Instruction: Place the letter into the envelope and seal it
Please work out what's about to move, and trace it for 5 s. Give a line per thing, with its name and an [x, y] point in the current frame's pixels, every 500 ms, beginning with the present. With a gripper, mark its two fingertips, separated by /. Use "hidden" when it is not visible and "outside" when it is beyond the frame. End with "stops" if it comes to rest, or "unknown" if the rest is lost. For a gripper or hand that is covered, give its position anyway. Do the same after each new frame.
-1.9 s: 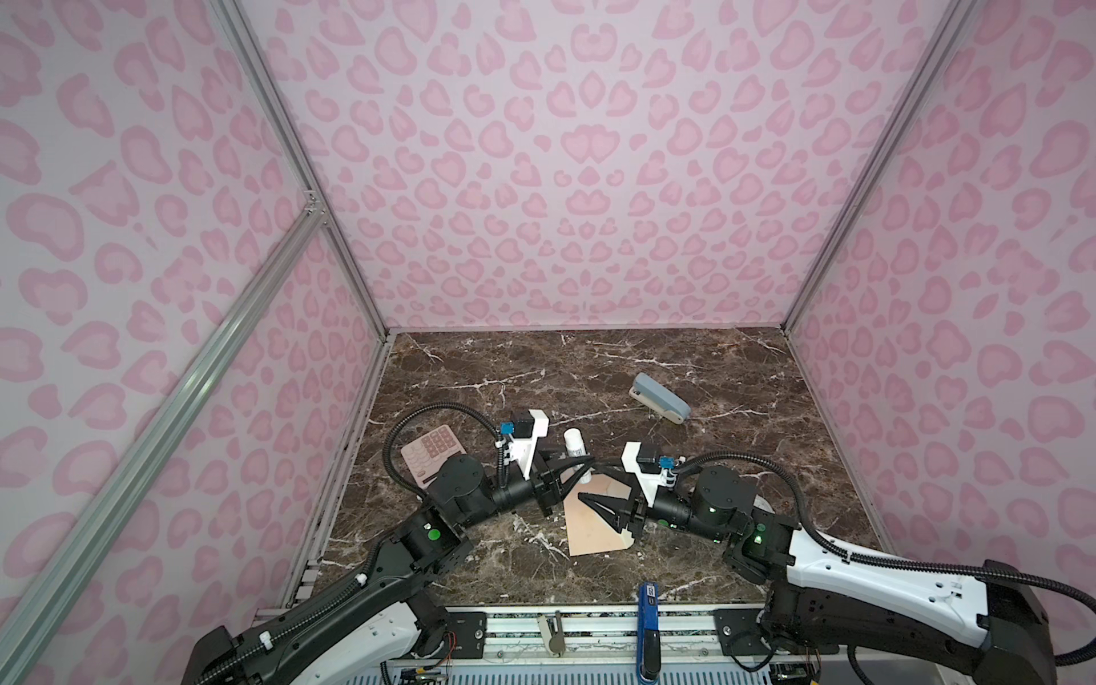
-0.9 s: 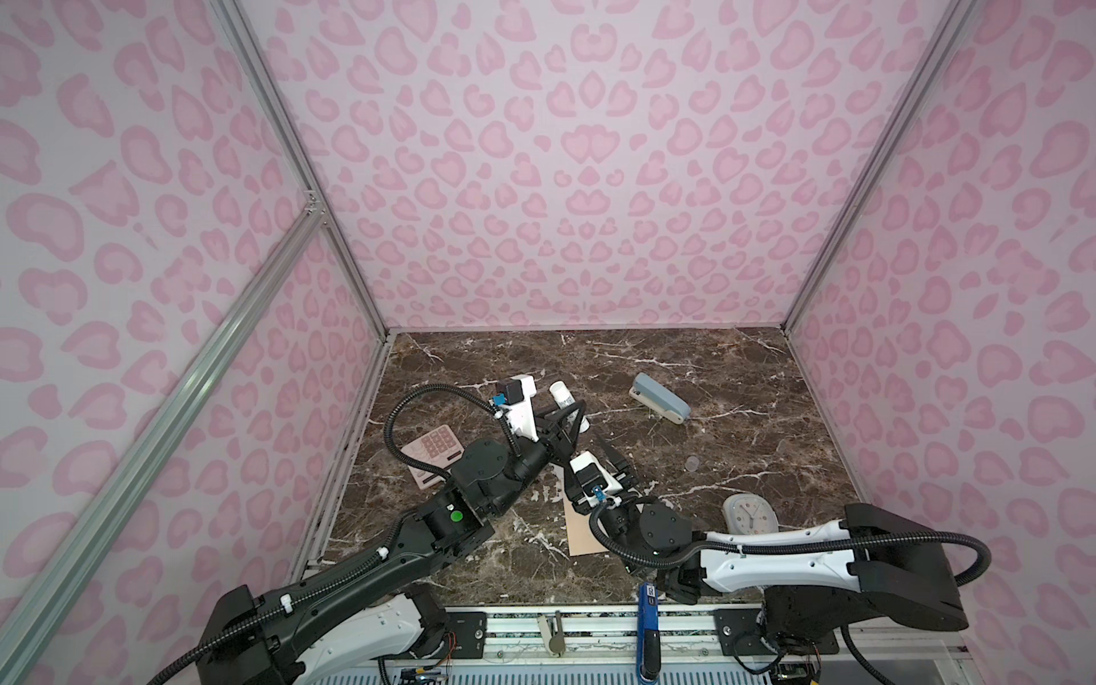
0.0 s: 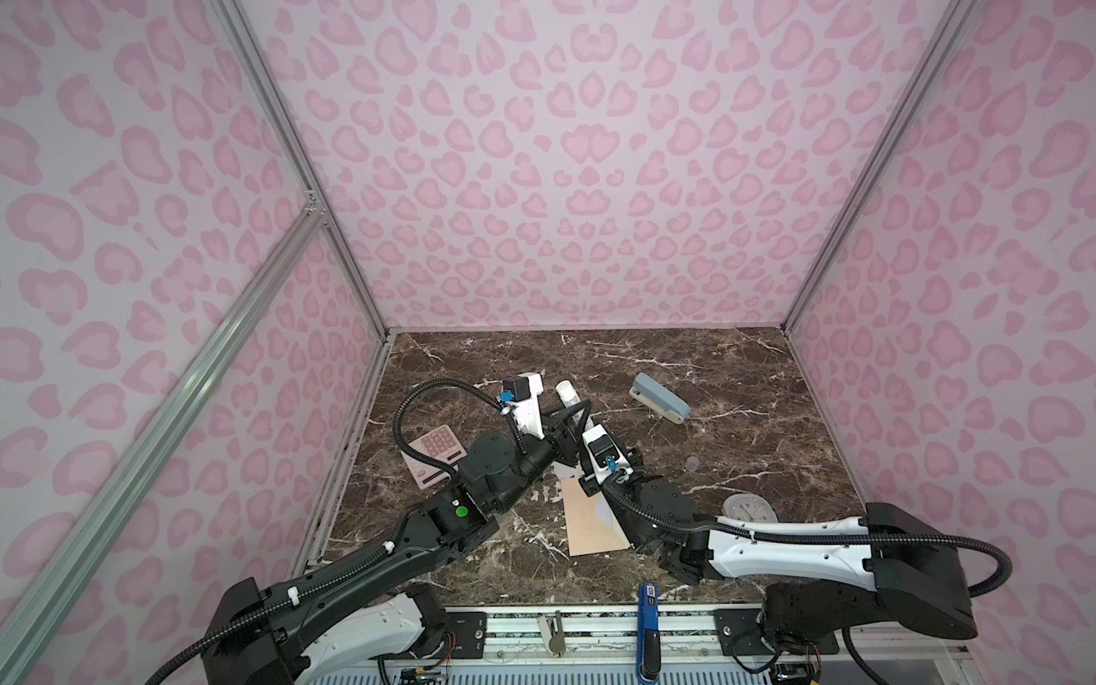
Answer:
white glue stick: [575, 406] [577, 408] [587, 422] [593, 444] [578, 424] [576, 411] [578, 409] [579, 409] [582, 407] [586, 421] [592, 445]
robot's left gripper: [581, 401]/[590, 403] [584, 401]/[593, 404] [590, 409]/[599, 413] [606, 444]/[611, 454] [589, 423]/[597, 430] [578, 403]/[588, 404] [580, 403]/[592, 404] [582, 404]/[593, 405] [586, 404]/[597, 405] [593, 415]/[601, 421] [604, 446]/[610, 456]
robot's right gripper: [576, 428]/[591, 420] [580, 426]/[590, 420] [586, 435]/[595, 427] [591, 473]/[595, 463] [598, 469]/[612, 449] [585, 452]/[608, 434] [573, 441]/[598, 424] [572, 431]/[589, 421] [579, 427]/[590, 420] [583, 439]/[590, 430] [587, 472]/[590, 461]

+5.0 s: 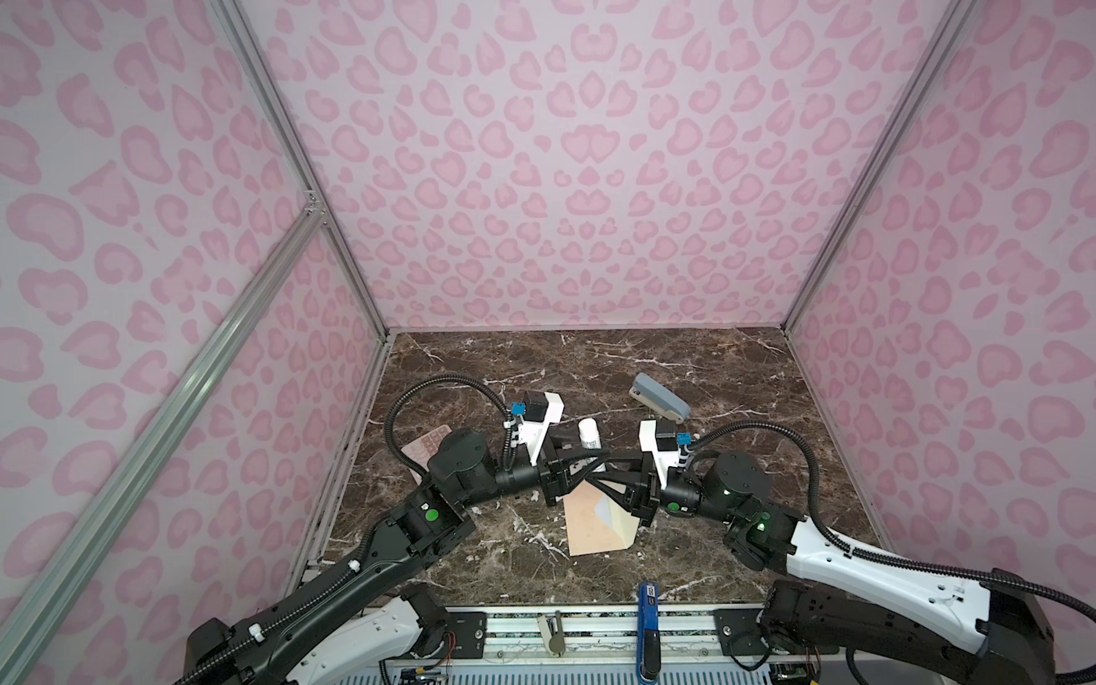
white glue stick: [592, 445] [577, 423] [574, 416] [575, 412] [575, 410] [575, 411] [573, 434] [575, 444] [571, 432] [575, 425] [581, 421]
robot's left gripper: [604, 446]/[610, 456] [584, 418]/[593, 424] [578, 409]/[589, 412] [578, 403]/[590, 405] [580, 403]/[591, 405] [582, 402]/[593, 405] [580, 430]/[587, 438] [584, 446]/[591, 455] [577, 424]/[585, 428] [582, 421]/[590, 423] [573, 415]/[591, 422]
robot's right gripper: [587, 472]/[590, 461] [581, 470]/[598, 446] [575, 446]/[597, 428] [572, 434]/[589, 421] [574, 427]/[585, 420] [575, 427]/[585, 420] [569, 455]/[575, 445] [572, 473]/[580, 454] [573, 458]/[587, 438] [573, 441]/[582, 431] [581, 438]/[588, 429]

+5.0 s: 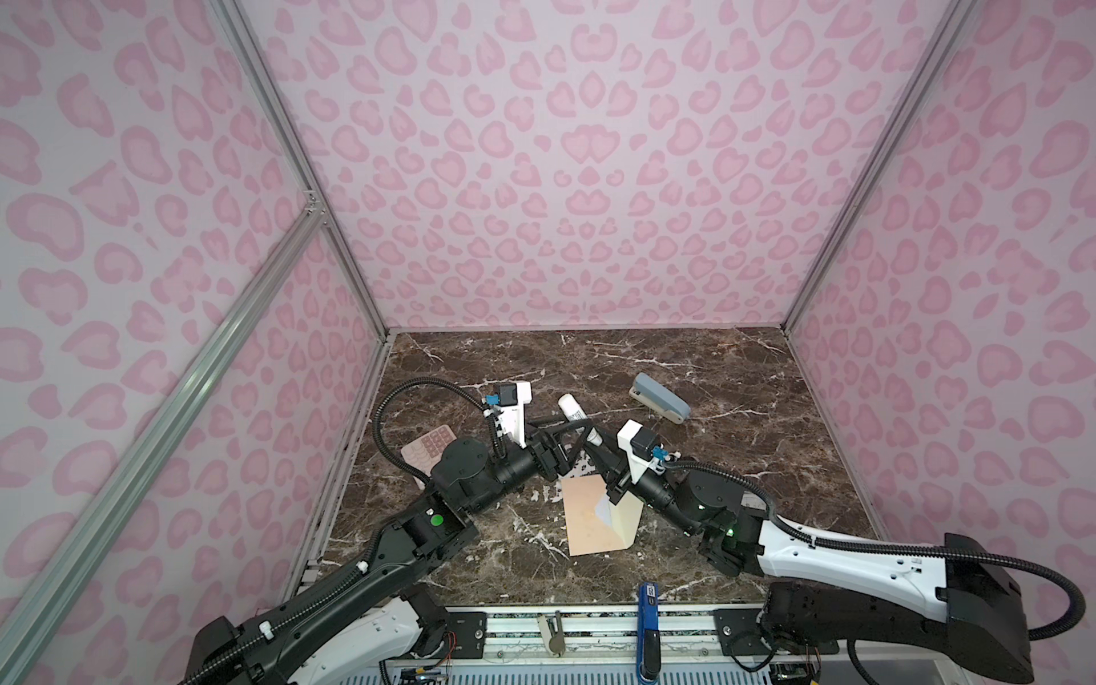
white glue stick: [581, 421] [583, 431] [587, 436] [592, 437] [597, 438] [601, 439] [602, 440] [604, 440] [610, 438] [628, 434] [637, 424]
robot's left gripper: [573, 415]/[591, 422] [573, 412]/[589, 417] [581, 414]/[587, 416] [583, 414]/[588, 415] [590, 413]/[594, 413] [593, 415]/[597, 415] [595, 416]/[599, 416] [596, 417]/[599, 416] [590, 416]/[601, 417] [555, 418]/[577, 420] [527, 445]/[555, 446]
robot's right gripper: [581, 438]/[588, 429] [585, 451]/[592, 442] [590, 453]/[597, 444] [596, 473]/[616, 445] [589, 457]/[611, 431] [584, 443]/[602, 422] [584, 435]/[600, 419] [585, 431]/[593, 422] [590, 429]/[599, 420] [611, 429]/[620, 421] [626, 418]/[636, 412]

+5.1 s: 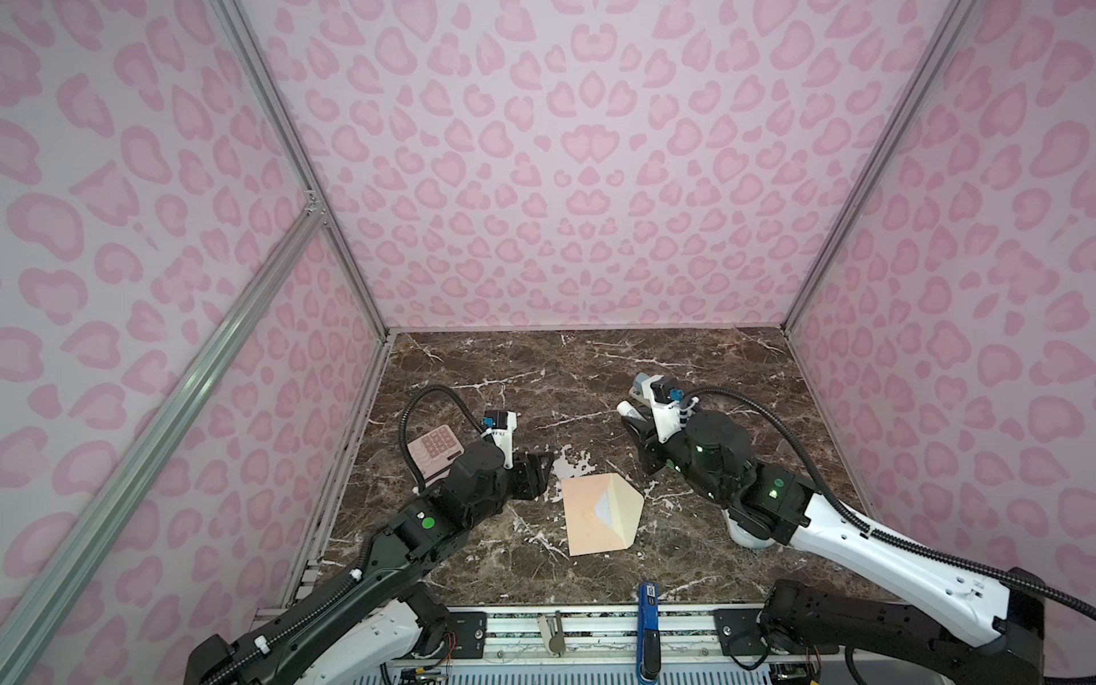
white glue stick: [639, 421] [630, 435] [612, 458] [605, 468] [599, 473] [596, 478] [591, 483] stops
robot's left gripper: [526, 454]/[552, 455] [544, 487]/[555, 488] [564, 507]/[565, 507] [573, 515]/[574, 515] [573, 521]/[574, 521] stops
robot's right gripper: [624, 418]/[634, 413] [613, 456]/[622, 453] [596, 486]/[606, 484] [593, 493]/[603, 492] [589, 499]/[599, 497] [587, 505]/[597, 503] [586, 512]/[595, 510] [584, 513]/[594, 511] [591, 507]/[601, 506] [587, 513]/[597, 511] [587, 516]/[597, 514]

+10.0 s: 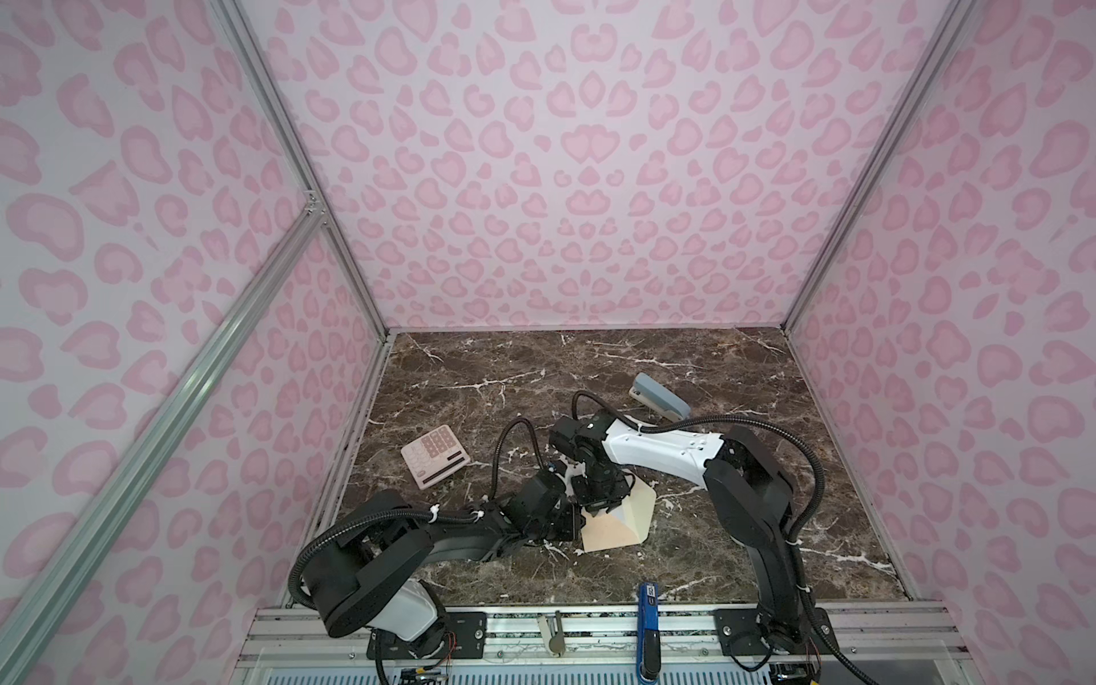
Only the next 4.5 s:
white glue stick: [591, 485] [592, 485] [594, 485] [605, 480] [608, 474] [599, 477] [592, 480] [591, 481] [594, 480] [610, 466]
robot's right gripper: [597, 514]/[607, 511] [601, 514]/[610, 512] [602, 514]/[612, 512] [606, 505]/[616, 503] [607, 504]/[616, 502] [593, 508]/[603, 506] [593, 511]/[603, 509] [595, 512]/[605, 509] [598, 510]/[607, 508] [609, 492]/[619, 490]

